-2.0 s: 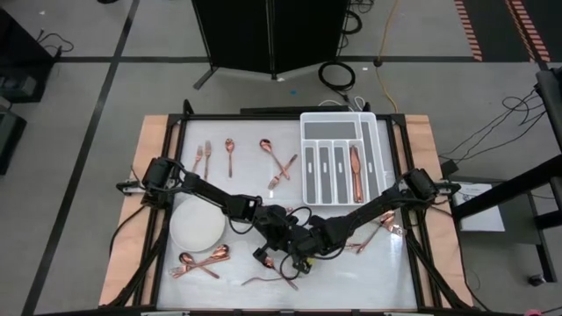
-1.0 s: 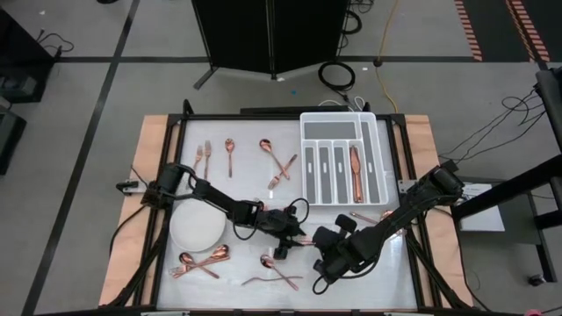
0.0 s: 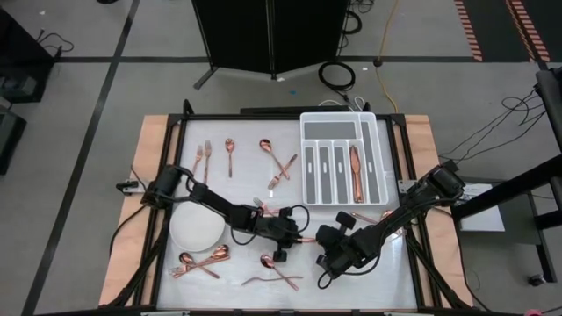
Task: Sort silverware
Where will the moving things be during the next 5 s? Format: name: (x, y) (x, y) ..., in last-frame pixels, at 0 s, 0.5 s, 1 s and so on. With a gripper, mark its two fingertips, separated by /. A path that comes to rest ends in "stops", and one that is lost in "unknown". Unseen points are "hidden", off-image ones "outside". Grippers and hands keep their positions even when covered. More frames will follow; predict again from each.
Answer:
copper knife: (328, 241) (328, 240) (328, 240) (327, 239) (324, 240) (322, 240) (320, 240) (318, 238) (317, 237) (307, 207) (294, 173)
robot's left gripper: (299, 238)/(299, 241) (300, 237)/(300, 239) (300, 237)/(300, 239) (301, 237)/(300, 239) (304, 230)/(304, 232) (304, 242)/(303, 244) (307, 233)/(305, 246) (305, 234)/(303, 245) (303, 237)/(303, 238) (304, 204)/(304, 205) (291, 187)/(290, 188)
robot's right gripper: (321, 235)/(321, 235) (322, 233)/(322, 233) (325, 237)/(326, 229) (330, 242)/(331, 236) (324, 242)/(324, 242) (321, 240)/(321, 239) (317, 238)/(317, 238) (313, 239)/(313, 239) (312, 235)/(312, 233) (333, 203)/(334, 200) (339, 202)/(341, 200)

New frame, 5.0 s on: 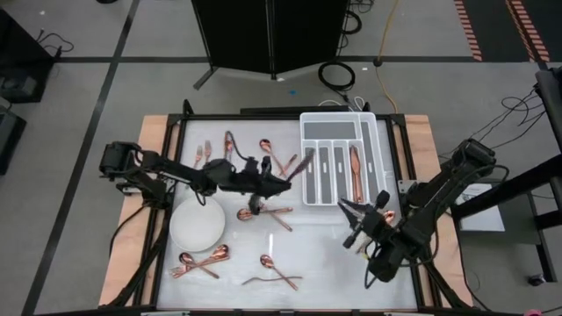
copper knife: (294, 173) (285, 190) (277, 207) (271, 222) (280, 231) (287, 234) (290, 236) (292, 237) (294, 238) (305, 229) (330, 183)
robot's left gripper: (291, 187)/(290, 188) (282, 208)/(281, 209) (281, 213)/(281, 214) (279, 226)/(279, 227) (290, 233)/(289, 234) (290, 232)/(290, 233) (293, 228)/(290, 237) (291, 210)/(286, 226) (280, 192)/(279, 208) stops
robot's right gripper: (339, 202)/(341, 200) (311, 207)/(315, 200) (285, 225)/(291, 209) (286, 241)/(291, 224) (282, 243)/(286, 226) (287, 240)/(288, 235) (287, 238)/(287, 238) (291, 237)/(291, 237) (291, 235)/(291, 235) (299, 217)/(299, 217) (325, 170)/(325, 170)

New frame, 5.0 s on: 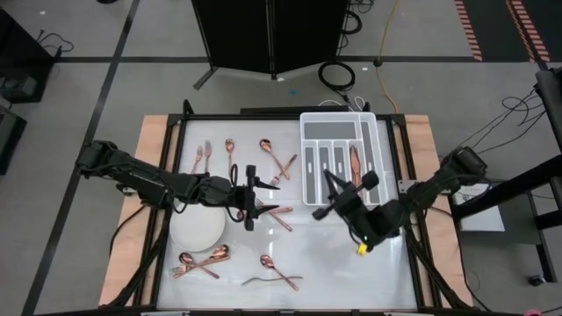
copper knife: (330, 183) (343, 177) (337, 182) (334, 181) (342, 170) (351, 163) (356, 163) (356, 170) stops
robot's right gripper: (325, 170)/(325, 170) (340, 160)/(340, 160) (334, 167)/(334, 167) (333, 173)/(333, 173) (341, 159)/(341, 159) (352, 148)/(352, 148) (350, 156)/(350, 156) (356, 163)/(356, 163) (356, 165)/(360, 164) (353, 161)/(359, 160) (344, 159)/(349, 158)

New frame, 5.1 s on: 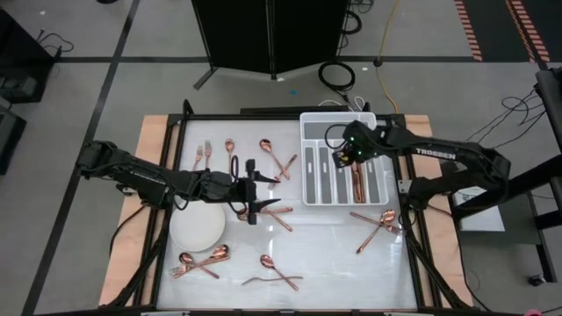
copper fork: (199, 265) (199, 265) (199, 265) (199, 265) (199, 265) (199, 265) (199, 265) (199, 265) (200, 265) (204, 266) (213, 263)
robot's left gripper: (280, 182)/(281, 198) (279, 187)/(279, 203) (277, 205)/(275, 222) (249, 221)/(249, 235) (236, 248)/(234, 262) (207, 259)/(207, 274) (201, 261)/(201, 276) (196, 261)/(196, 273) (197, 262)/(197, 268) (200, 267)/(200, 267) (202, 265)/(202, 266)
robot's right gripper: (340, 160)/(345, 158) (317, 165)/(321, 161) (298, 199)/(300, 193) (291, 205)/(293, 198) (292, 222)/(293, 214) stops

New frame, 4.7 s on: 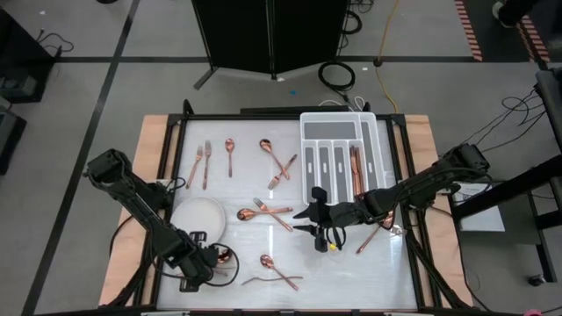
copper fork: (206, 267) (218, 260) (251, 231) (265, 226) (277, 221) (281, 219) (283, 217) (282, 211) (296, 187) (315, 168) (328, 160)
robot's left gripper: (202, 268)/(202, 268) (216, 258)/(216, 259) (253, 227)/(253, 228) (273, 221)/(273, 221) (278, 218)/(278, 218) (282, 215)/(282, 215) (285, 210)/(285, 210) (287, 215)/(285, 215) (270, 199)/(268, 205) (251, 184)/(252, 195) (251, 184)/(252, 197)
robot's right gripper: (293, 226)/(293, 218) (293, 226)/(293, 218) (289, 220)/(291, 215) (282, 216)/(284, 211) (282, 220)/(283, 215) (283, 224)/(284, 219) (283, 224)/(284, 219) (283, 221)/(283, 221) (296, 191)/(296, 191) (316, 169)/(316, 169) (323, 159)/(323, 159)

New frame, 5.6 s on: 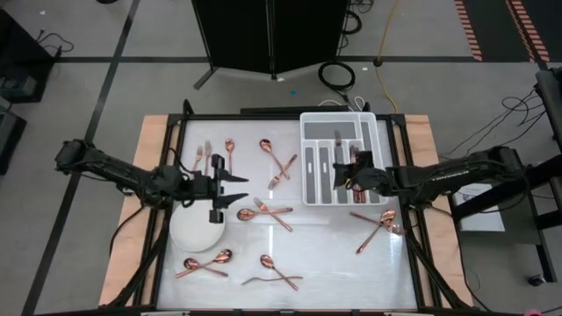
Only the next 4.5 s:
copper fork: (340, 161) (342, 170) stops
robot's left gripper: (248, 180)/(248, 193) (247, 157)/(250, 169) (248, 151)/(252, 163) (251, 163)/(253, 175) (252, 191)/(250, 203) (258, 189)/(257, 200) (258, 185)/(258, 196) stops
robot's right gripper: (334, 165)/(334, 165) (339, 173)/(339, 173) (341, 177)/(341, 177) (336, 172)/(340, 172) (334, 172)/(335, 171) (341, 164)/(341, 164) (336, 161)/(336, 161) (342, 159)/(342, 159) (338, 160)/(338, 160) (341, 163)/(341, 163)

